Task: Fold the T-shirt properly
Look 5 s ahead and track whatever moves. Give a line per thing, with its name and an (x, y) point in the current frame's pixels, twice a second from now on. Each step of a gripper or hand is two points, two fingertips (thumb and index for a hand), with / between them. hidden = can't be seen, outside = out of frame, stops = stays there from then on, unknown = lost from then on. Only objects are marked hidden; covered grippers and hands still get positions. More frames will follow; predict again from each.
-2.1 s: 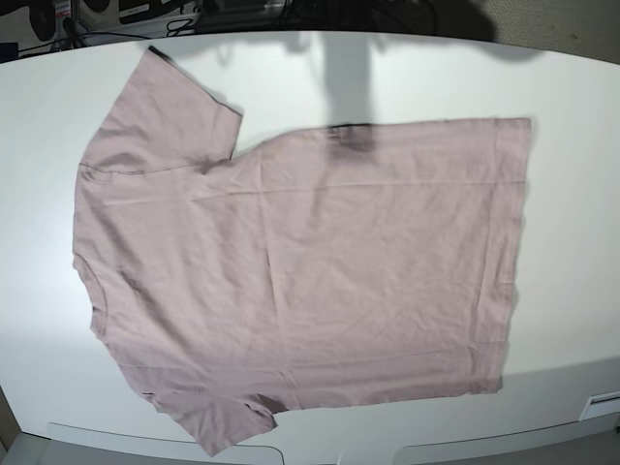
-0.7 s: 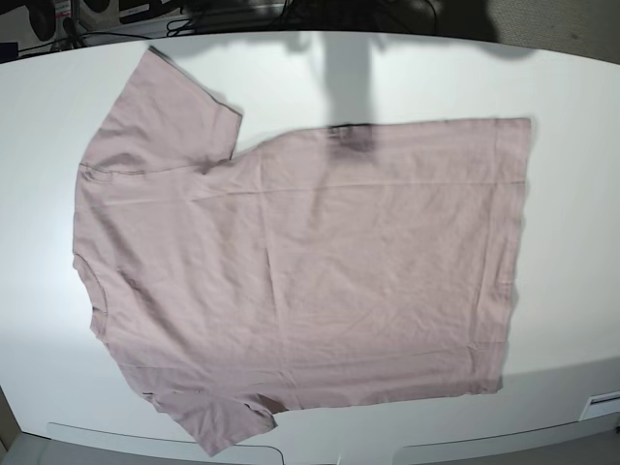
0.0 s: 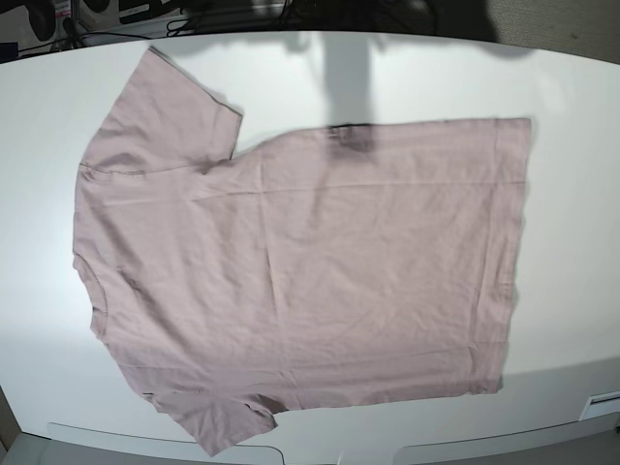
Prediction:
robot's left gripper: outside outside (519, 28)/(500, 20) (522, 92)/(512, 85) (514, 115)/(501, 98) (499, 116)/(491, 100) (499, 130)/(492, 115) (494, 127)/(493, 124) stops
robot's right gripper: outside (209, 8)/(187, 27) (166, 60)/(146, 82) (148, 80)/(130, 102) (148, 81)/(130, 103) (151, 88)/(133, 110) (148, 93)/(130, 116) (148, 93)/(130, 116) (155, 46)/(142, 78) (131, 30)/(118, 61) (134, 35)/(129, 66)

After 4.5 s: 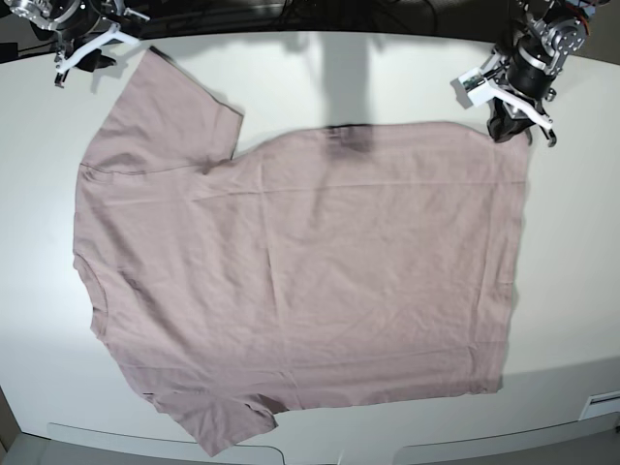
robot's right gripper: (131, 30)/(118, 61) (134, 35)/(129, 66) (154, 36)/(147, 68) (162, 40)/(153, 72) (153, 56)/(147, 85) (142, 56)/(138, 85) (150, 47)/(151, 75) (163, 43)/(165, 58) (158, 48)/(158, 49) (168, 44)/(167, 46) (152, 58)/(151, 59)

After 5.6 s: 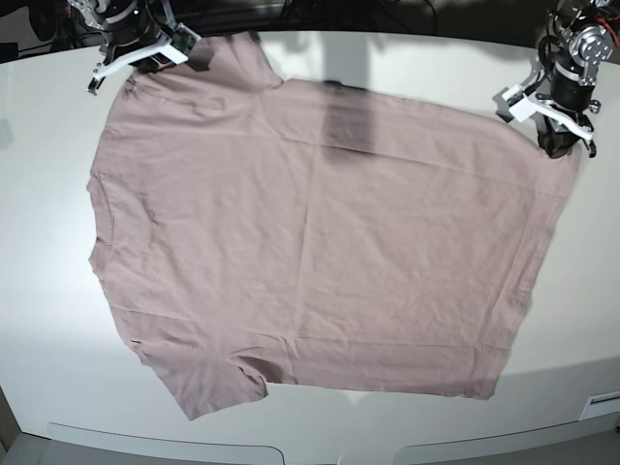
pink T-shirt: (315, 235) (326, 225) (349, 222) (343, 233) (342, 235) stops
robot's left gripper: (548, 151)/(548, 150) (579, 144)/(579, 143) (607, 145)/(607, 144) (600, 170)/(599, 170) (586, 202)/(586, 202) (574, 195)/(573, 195) (550, 198)/(549, 197) (547, 197)/(547, 197) (540, 214)/(539, 213) (544, 226)/(534, 218) (542, 224)/(532, 216)
robot's right gripper: (159, 65)/(158, 66) (174, 58)/(173, 59) (144, 99)/(143, 100) (142, 128)/(141, 129) (172, 151)/(171, 152) (167, 174)/(166, 175) (180, 189)/(179, 190) (176, 211)/(175, 212) stops

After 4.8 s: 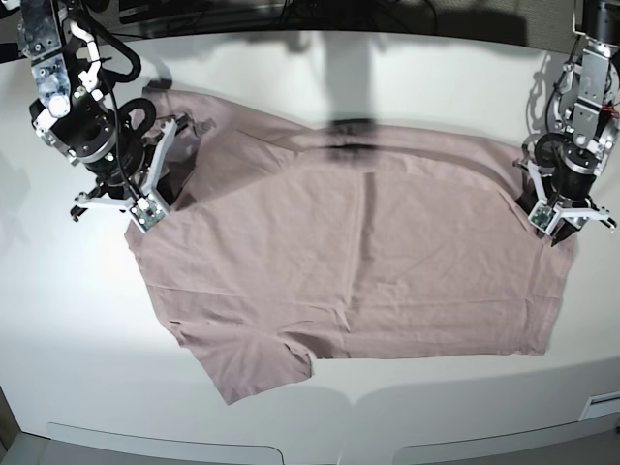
human hand: outside outside outside outside (4, 166)/(0, 138) (6, 153)/(0, 124) outside outside outside outside outside
robot's left gripper: (544, 238)/(534, 230) (566, 227)/(556, 220) (565, 197)/(555, 191) (568, 191)/(558, 185) (571, 189)/(560, 184) (571, 186)/(560, 181) (578, 181)/(567, 177) (575, 184)/(563, 180) (558, 201)/(547, 195) (550, 213)/(539, 208) (533, 206)/(522, 201)
robot's right gripper: (174, 209)/(173, 209) (174, 209)/(173, 210) (165, 204)/(164, 205) (156, 224)/(155, 225) (161, 230)/(159, 231) (144, 254)/(129, 262) (229, 237)/(217, 248) (221, 187)/(207, 197) (235, 183)/(220, 191) (230, 190)/(215, 197) (225, 190)/(209, 194)

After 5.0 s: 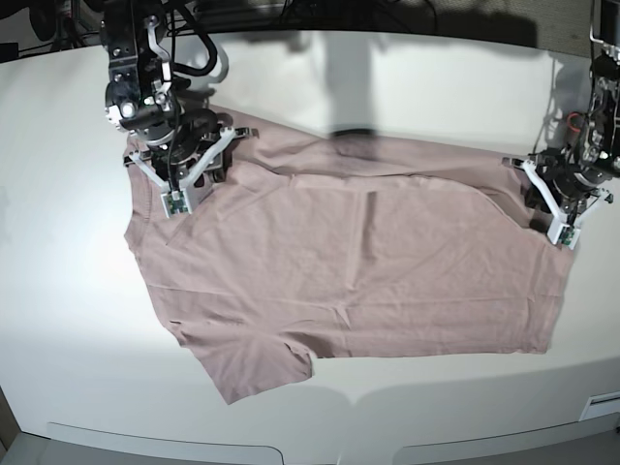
pink T-shirt: (341, 242) (343, 250) (354, 251) (394, 227) (414, 214) (414, 214) (414, 209) (412, 198) (411, 185) (408, 181) (408, 177)
human hand: outside outside (17, 116)/(0, 89) (25, 73)/(0, 49) (5, 116)/(0, 89) (6, 104)/(0, 78) (8, 87)/(0, 62) (7, 81)/(0, 56) outside outside outside
robot's left gripper: (533, 206)/(522, 201) (530, 207)/(520, 204) (554, 200)/(545, 199) (603, 153)/(594, 153) (602, 152)/(593, 151) (601, 152)/(592, 150) (601, 137)/(592, 136) (602, 135)/(592, 134) (605, 119)/(596, 117) stops
robot's right gripper: (225, 190)/(209, 194) (211, 182)/(197, 185) (209, 181)/(195, 185) (195, 174)/(182, 180) (239, 212)/(223, 221) (287, 159)/(272, 168) (281, 117)/(268, 126) (263, 82)/(249, 93) (245, 80)/(231, 89) (238, 69)/(224, 79) (232, 67)/(218, 77)

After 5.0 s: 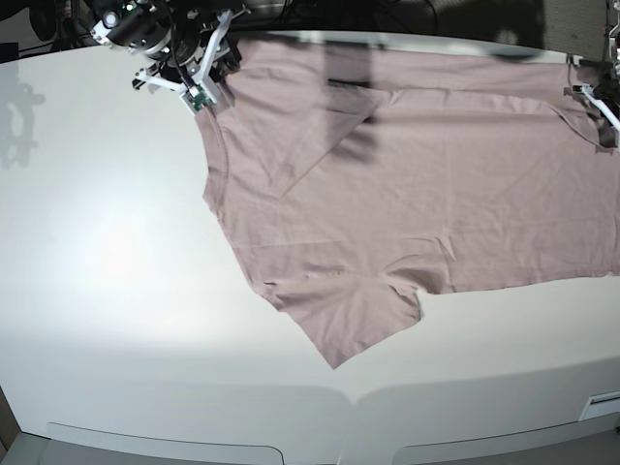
human hand: outside outside outside outside (63, 285)/(24, 252) (38, 272)/(1, 246) outside outside outside outside outside
robot's left gripper: (605, 116)/(596, 113) (618, 126)/(610, 123) outside/(618, 194) outside outside/(618, 282) (614, 277)/(607, 277) (608, 209)/(603, 208) (618, 157)/(613, 157) (609, 128)/(599, 128) (597, 128)/(588, 128) (586, 132)/(576, 133)
robot's right gripper: (232, 67)/(218, 77) (237, 79)/(223, 90) (248, 143)/(233, 154) (249, 160)/(227, 175) (256, 156)/(232, 173) (252, 169)/(227, 185) (280, 160)/(256, 175) (289, 122)/(266, 139) (290, 125)/(267, 141) (289, 119)/(267, 132) (229, 112)/(208, 125)

